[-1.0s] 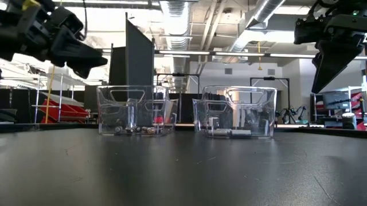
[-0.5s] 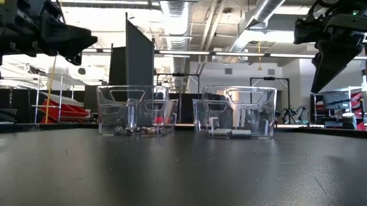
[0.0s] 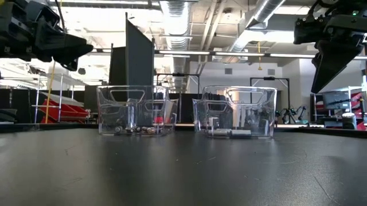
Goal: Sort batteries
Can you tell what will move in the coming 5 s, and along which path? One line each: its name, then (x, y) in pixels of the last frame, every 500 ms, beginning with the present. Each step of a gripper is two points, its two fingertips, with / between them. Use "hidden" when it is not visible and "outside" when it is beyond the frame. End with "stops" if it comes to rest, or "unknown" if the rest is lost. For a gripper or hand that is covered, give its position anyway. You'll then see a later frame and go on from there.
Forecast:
right black gripper: (315, 93)/(312, 92) (298, 92)/(296, 91) (281, 91)/(279, 90) (281, 77)/(276, 80) (291, 53)/(282, 66) (298, 43)/(286, 56) (301, 51)/(287, 62) (289, 82)/(286, 82) (288, 91)/(287, 90) stops

